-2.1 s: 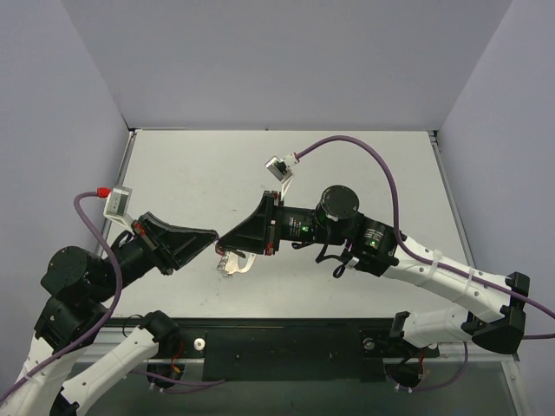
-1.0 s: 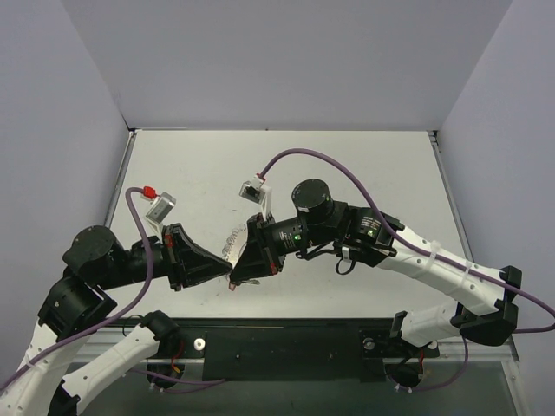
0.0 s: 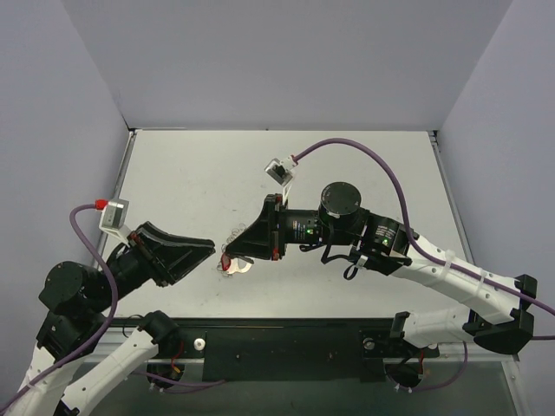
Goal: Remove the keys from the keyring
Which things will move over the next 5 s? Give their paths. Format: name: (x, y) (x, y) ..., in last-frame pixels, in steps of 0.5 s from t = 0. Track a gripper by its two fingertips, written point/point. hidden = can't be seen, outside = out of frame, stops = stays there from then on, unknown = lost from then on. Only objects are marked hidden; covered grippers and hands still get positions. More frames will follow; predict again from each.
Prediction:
red key tag: (225, 261) (225, 255) (223, 256) (223, 251) (220, 251) (220, 256) (221, 260) (219, 259) (217, 256) (214, 252) (212, 246)
small metal keyring: (224, 249) (222, 244) (221, 243) (220, 242) (219, 243) (219, 247) (220, 252) (219, 250) (217, 247) (215, 242) (211, 236)
silver key: (240, 257) (239, 253) (238, 252) (236, 252) (234, 252) (234, 258) (234, 264) (230, 261) (225, 255) (220, 249) (218, 243)
robot's left gripper: (212, 241)/(213, 246) (214, 237)/(213, 240) (214, 236)/(214, 239) (217, 236)/(216, 237) (216, 237)/(216, 237) (216, 237)/(216, 237) (218, 244)/(218, 244) (224, 262)/(224, 262) (223, 254)/(223, 254) (211, 238)/(211, 238) (207, 229)/(207, 229)
robot's right gripper: (227, 248)/(227, 247) (225, 244)/(226, 243) (224, 243)/(225, 242) (222, 244)/(223, 243) (221, 243)/(221, 242) (218, 244)/(219, 243) (218, 255)/(219, 254) (223, 276)/(223, 275) (211, 275)/(215, 269) (217, 255)/(222, 249) (213, 235)/(217, 231)

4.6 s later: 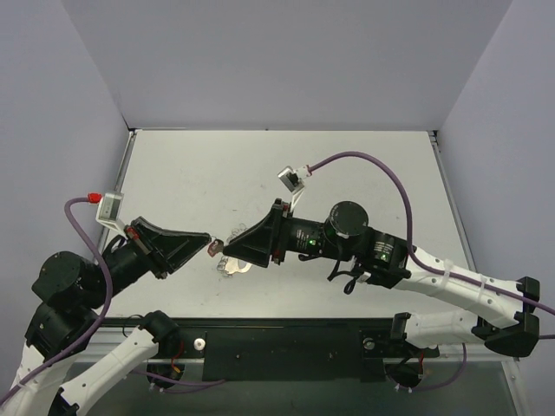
red key tag: (214, 248) (211, 246) (208, 243) (205, 239) (213, 243) (215, 250) (218, 264) (222, 276) (226, 289) (224, 289) (220, 281)
small metal keyring: (213, 239) (211, 235) (209, 231) (209, 231) (212, 234) (218, 241) (221, 255) (225, 268) (229, 280) (228, 280) (225, 272)
silver key: (219, 246) (218, 242) (217, 238) (217, 240) (223, 248) (229, 254) (232, 269) (235, 282) (237, 297) (233, 299) (228, 290)
robot's left gripper: (209, 235)/(209, 235) (206, 229)/(206, 229) (205, 226)/(205, 226) (204, 223)/(204, 223) (208, 228)/(208, 228) (216, 236)/(216, 236) (221, 252)/(221, 252) (224, 261)/(224, 261) (229, 275)/(229, 275) (231, 279)/(231, 279) (225, 267)/(225, 267)
robot's right gripper: (224, 249)/(228, 243) (212, 234)/(216, 230) (210, 234)/(213, 230) (208, 236)/(208, 236) (214, 240)/(215, 240) (220, 246)/(221, 245) (221, 260)/(222, 259) (224, 269)/(224, 269) (226, 289)/(227, 288) (228, 295)/(228, 295) (223, 285)/(223, 284)

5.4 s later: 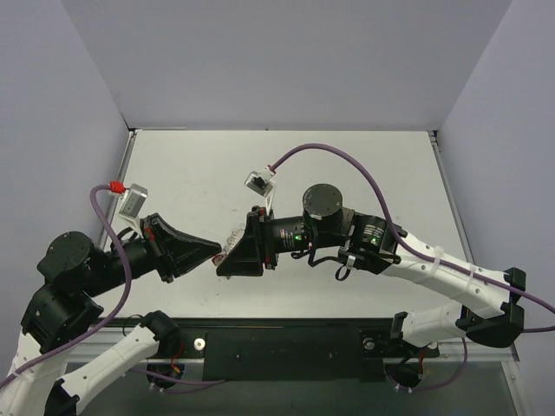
red key tag: (218, 259) (211, 244) (207, 236) (204, 234) (202, 236) (200, 240) (201, 253) (208, 264) (216, 272) stops
small metal keyring: (221, 251) (213, 235) (209, 228) (206, 226) (204, 227) (203, 231) (204, 243) (211, 256) (218, 266) (221, 268) (223, 270)
silver key: (225, 266) (217, 246) (213, 236) (210, 236) (211, 240) (212, 247) (215, 260) (220, 271) (225, 279) (230, 280) (237, 281)
robot's left gripper: (220, 245)/(220, 245) (209, 227)/(209, 227) (203, 220)/(203, 220) (201, 218)/(201, 218) (200, 220)/(200, 220) (197, 221)/(197, 221) (200, 234)/(200, 234) (209, 258)/(209, 258) (222, 263)/(222, 263) (211, 244)/(223, 257) (195, 239)/(202, 248)
robot's right gripper: (217, 270)/(221, 264) (214, 256)/(219, 252) (210, 247)/(214, 242) (203, 244)/(207, 241) (203, 242)/(205, 240) (201, 236)/(202, 236) (203, 251)/(203, 251) (214, 270)/(215, 270) (215, 275)/(216, 275) (221, 274)/(222, 274) (227, 277)/(227, 276)

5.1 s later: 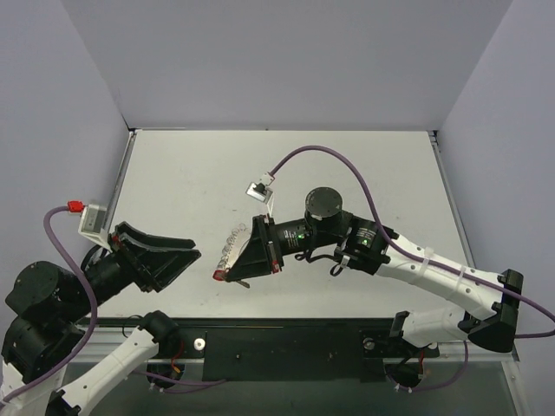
small metal keyring: (223, 270) (223, 266) (220, 264) (217, 262) (215, 261) (215, 261) (216, 262) (217, 265) stops
robot's left gripper: (193, 241)/(199, 249) (207, 251)/(206, 257) (211, 255)/(205, 267) (215, 259)/(209, 272) (215, 260)/(211, 269) (215, 261)/(215, 263) (216, 262)/(215, 264) (217, 263)/(216, 266) stops
robot's right gripper: (227, 277)/(227, 276) (226, 272)/(226, 271) (221, 270)/(221, 270) (221, 269)/(221, 268) (218, 269)/(218, 269) (218, 268)/(218, 268) (219, 271)/(218, 270) (220, 274)/(220, 274) (221, 280)/(221, 279) stops

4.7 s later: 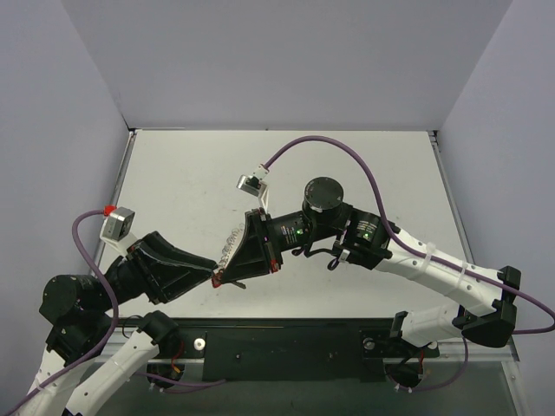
red key tag: (217, 279) (219, 272) (215, 277) (218, 284) (218, 291) (217, 292) (214, 288) (213, 285) (209, 280) stops
small metal keyring: (219, 269) (218, 268) (217, 269) (217, 273) (219, 279) (219, 279) (217, 275) (215, 269) (212, 263) stops
silver key: (233, 282) (232, 280) (231, 279) (232, 282) (235, 285) (234, 285) (231, 281) (228, 277) (224, 271) (222, 269) (220, 268)
robot's left gripper: (216, 262)/(213, 269) (216, 263)/(213, 269) (215, 265)/(214, 267) (215, 268)/(215, 268) (216, 277)/(216, 277) (216, 279)/(216, 279) (213, 274)/(213, 274) (211, 271)/(211, 271) (208, 268)/(208, 268) stops
robot's right gripper: (221, 279)/(221, 278) (221, 277)/(221, 277) (219, 277)/(219, 276) (220, 279)/(220, 278) (224, 282)/(224, 281) (223, 282)/(223, 281) (219, 277)/(220, 276) (216, 272)/(217, 271) (213, 264)/(214, 264) stops

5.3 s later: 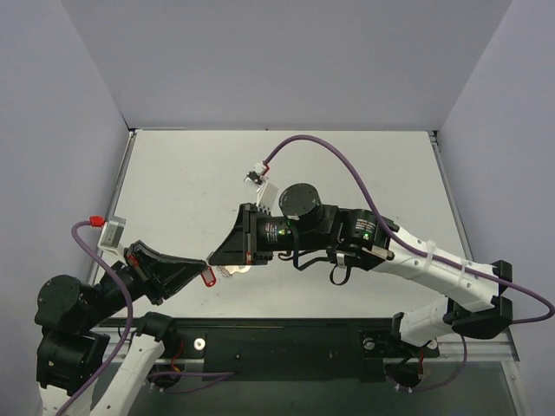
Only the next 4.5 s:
red key tag: (208, 276) (210, 270) (208, 264) (204, 262) (200, 262) (197, 258) (189, 242) (196, 253) (203, 266) (201, 272)
small metal keyring: (209, 259) (210, 257) (210, 252) (206, 250) (202, 250) (199, 245) (190, 231) (197, 242) (205, 254) (202, 260)
silver key: (219, 267) (220, 263) (221, 259) (215, 257) (210, 255) (207, 251) (199, 234) (229, 217) (260, 200) hidden
robot's left gripper: (205, 263)/(205, 263) (207, 257)/(207, 257) (207, 251)/(207, 251) (204, 251)/(204, 251) (202, 250)/(202, 250) (199, 247)/(199, 247) (191, 234)/(191, 234) (202, 254)/(202, 254) (203, 255)/(203, 255) (198, 258)/(198, 258)
robot's right gripper: (211, 259)/(212, 259) (214, 254)/(216, 254) (216, 250)/(218, 251) (211, 250)/(212, 251) (205, 249)/(206, 250) (200, 246)/(202, 247) (191, 227)/(193, 228) (177, 188)/(178, 189) (232, 193)/(233, 193) (341, 193)/(342, 193)

